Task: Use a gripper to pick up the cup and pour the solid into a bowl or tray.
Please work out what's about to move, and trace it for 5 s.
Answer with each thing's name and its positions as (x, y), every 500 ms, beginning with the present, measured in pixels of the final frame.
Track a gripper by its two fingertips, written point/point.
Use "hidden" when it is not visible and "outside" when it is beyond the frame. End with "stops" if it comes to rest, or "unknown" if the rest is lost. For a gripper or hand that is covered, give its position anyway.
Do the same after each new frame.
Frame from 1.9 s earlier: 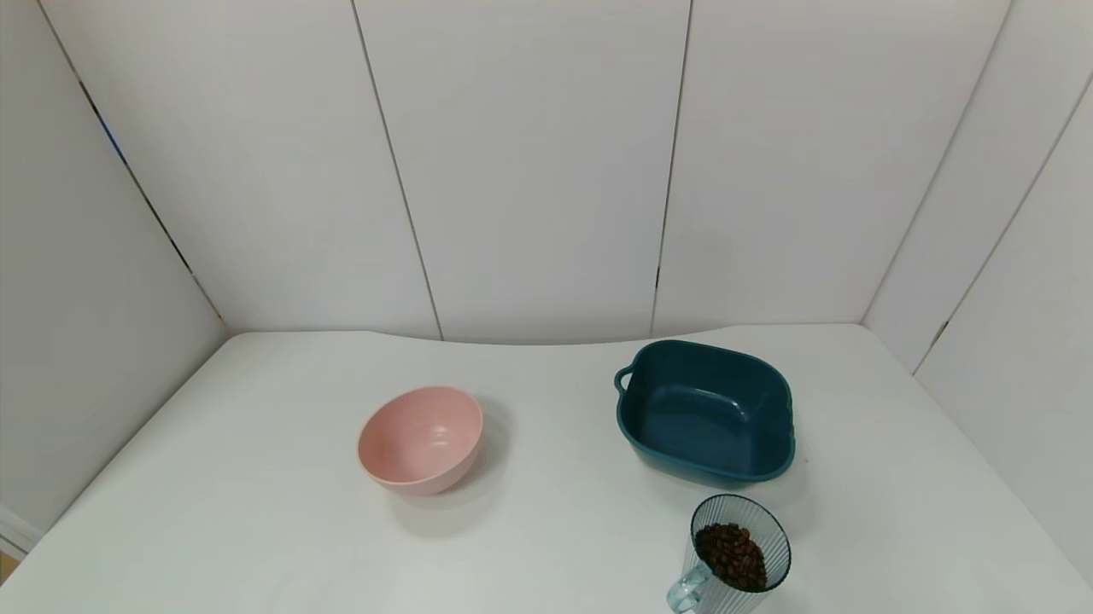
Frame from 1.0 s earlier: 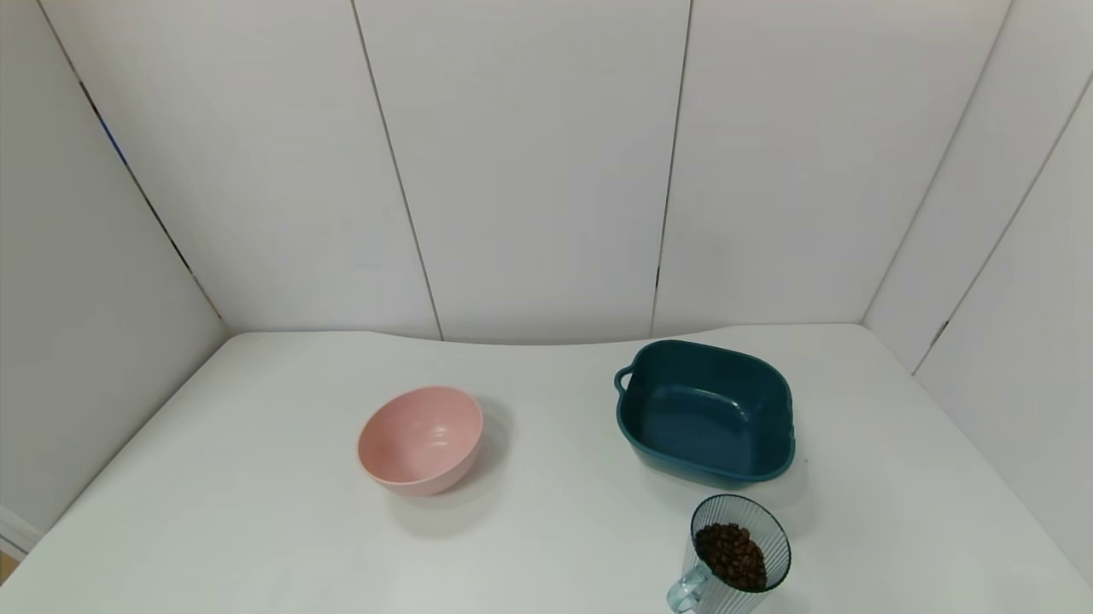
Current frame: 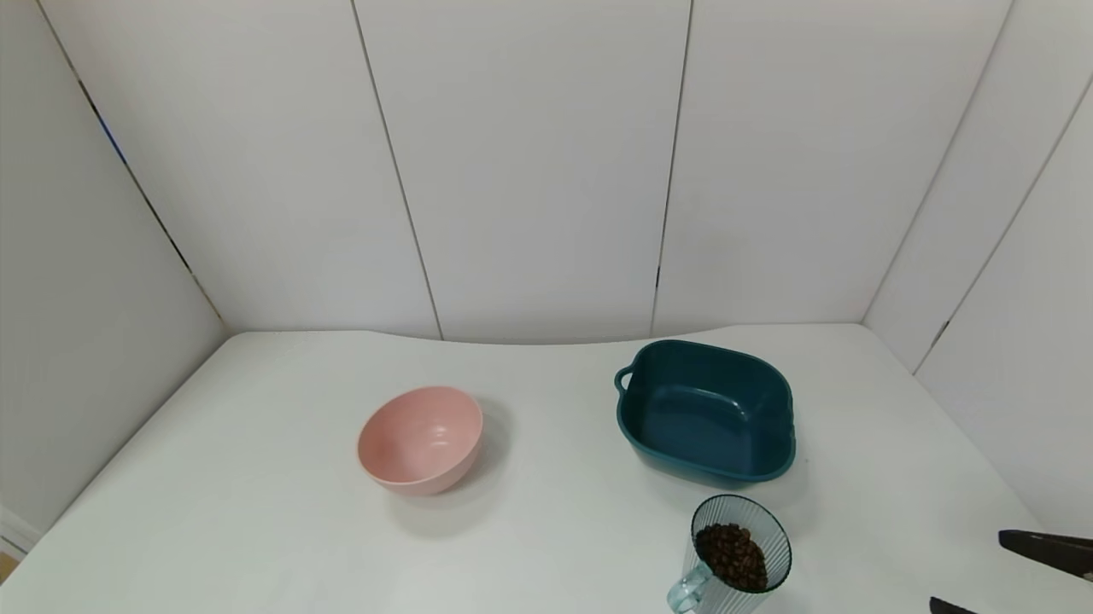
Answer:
robot's right gripper: (953, 602)/(1020, 537) outside/(901, 571) outside/(833, 577) outside/(802, 567) (715, 608)/(778, 554) outside/(761, 565) (692, 610)/(756, 558) (691, 596)/(756, 546) (686, 582)/(752, 534) (684, 582)/(750, 536) (689, 582)/(741, 544)

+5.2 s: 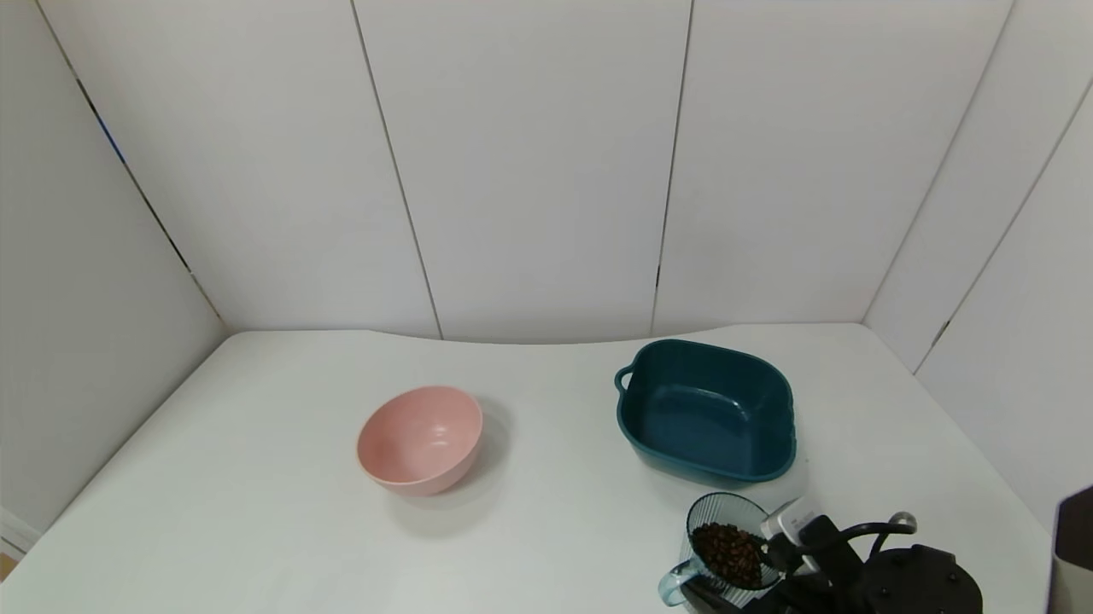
clear blue ribbed cup: (728, 556) (731, 545) (740, 525) (744, 476) (776, 378) (779, 357) (777, 347) (786, 355) (789, 359) (784, 362) (778, 365)
brown coffee beans: (728, 554) (730, 545) (736, 525) (744, 473) (775, 379) (780, 361) (780, 354) hidden hidden hidden hidden
robot's right gripper: (690, 582)/(741, 544) (691, 572)/(743, 534) (695, 551)/(749, 511) (701, 501)/(759, 464) (728, 399)/(787, 373) (748, 366)/(803, 336) (757, 371)/(806, 335) (771, 384)/(816, 341) (777, 388)/(816, 339) (781, 392)/(813, 337) (774, 401)/(800, 344)

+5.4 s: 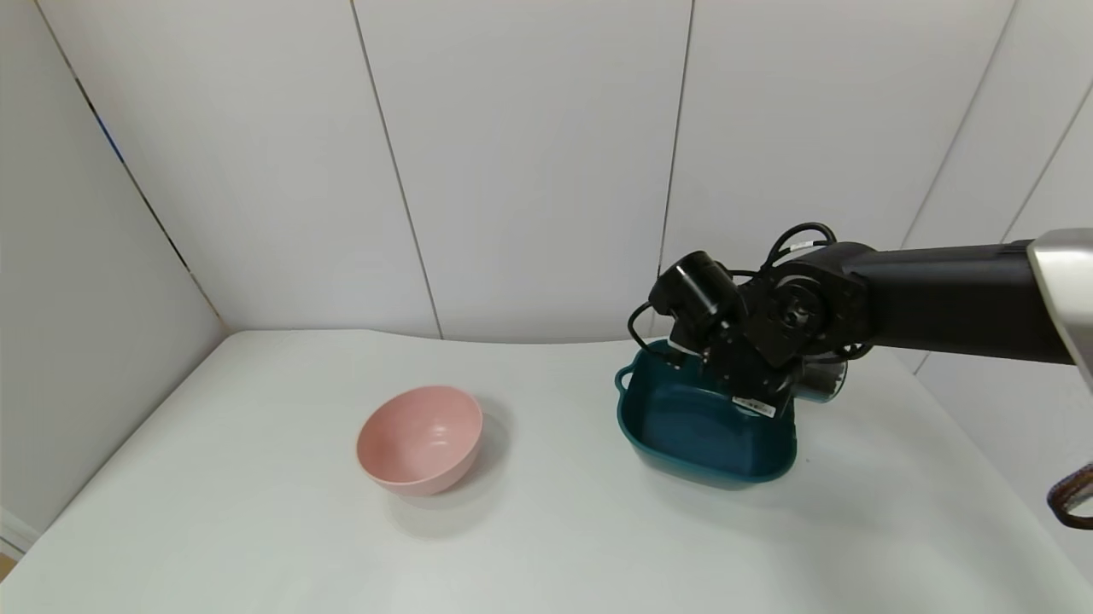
clear blue ribbed cup: (774, 367) (769, 371) (765, 373) (760, 373) (757, 373) stops
brown coffee beans: hidden hidden (721, 397) (701, 413) (692, 423) stops
robot's right gripper: (771, 391)/(794, 333) (770, 389)/(787, 330) (765, 393)/(779, 335) (766, 390)/(777, 332) stops

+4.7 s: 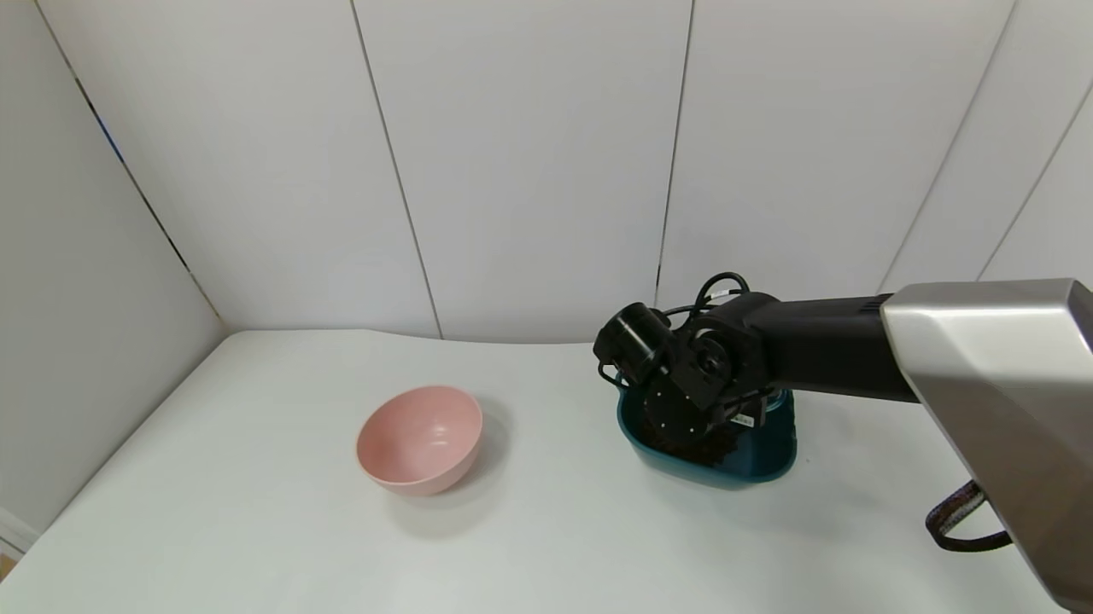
clear blue ribbed cup: (751, 373) (751, 373) (762, 365) (773, 356) (784, 346) (739, 327) (695, 308) (651, 302) (612, 343) (573, 384) (544, 418)
robot's right gripper: (767, 385)/(772, 326) (768, 385)/(773, 325) (784, 373)/(798, 313) (778, 379)/(809, 324) (761, 368)/(813, 325) (735, 338)/(800, 313) (683, 306)/(749, 293) (605, 312)/(674, 306) (545, 369)/(615, 362) (523, 413)/(592, 401) (512, 447)/(577, 432)

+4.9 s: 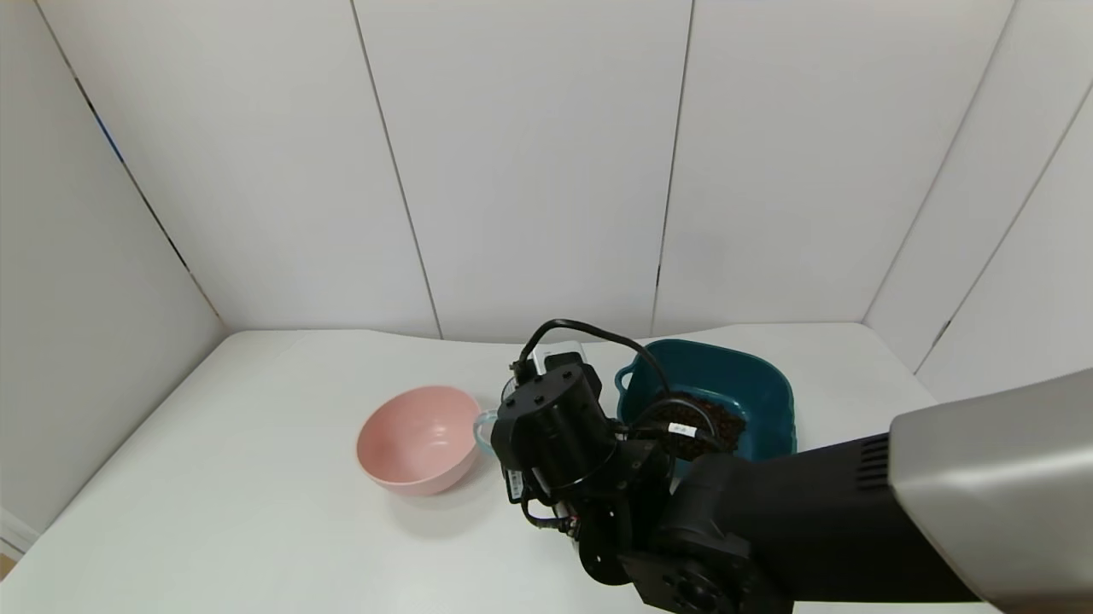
clear blue ribbed cup: (545, 414) (542, 429) (540, 443) (540, 453) (540, 464) stops
robot's right gripper: (513, 440)/(578, 426) (514, 452)/(577, 439) (515, 463)/(576, 450) (512, 471)/(576, 456) (508, 473)/(581, 456) (508, 472)/(584, 454) (513, 489)/(590, 462) (540, 496)/(620, 460) (579, 521)/(662, 472) (609, 521)/(694, 465) (664, 523)/(742, 466)

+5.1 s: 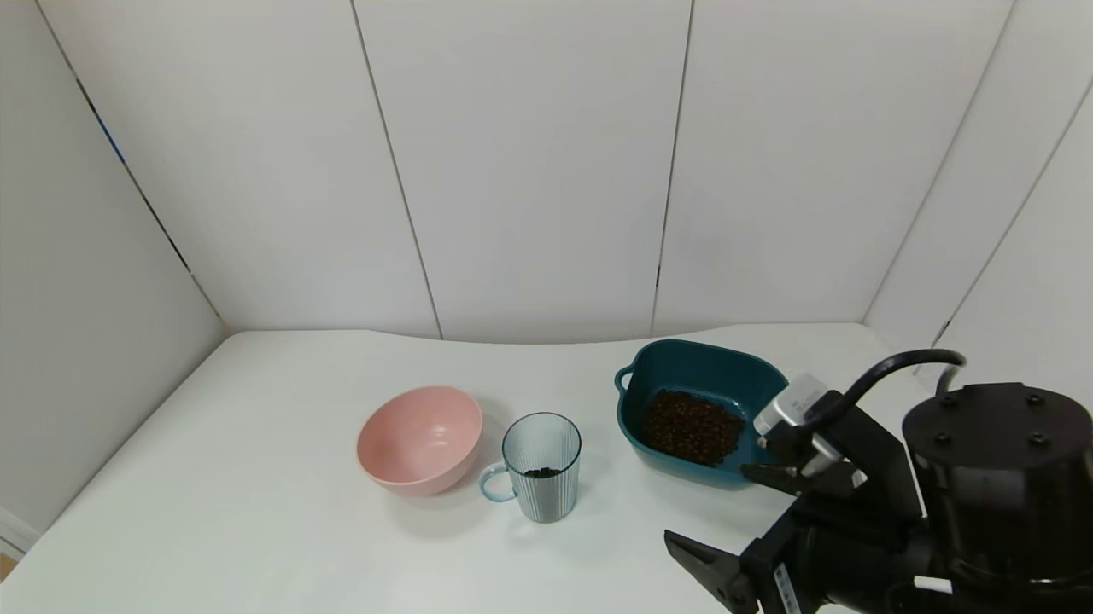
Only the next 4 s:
robot's right gripper: (675, 541)/(748, 475) (748, 535)/(825, 469) (917, 497)/(1018, 459) outside outside outside outside outside outside

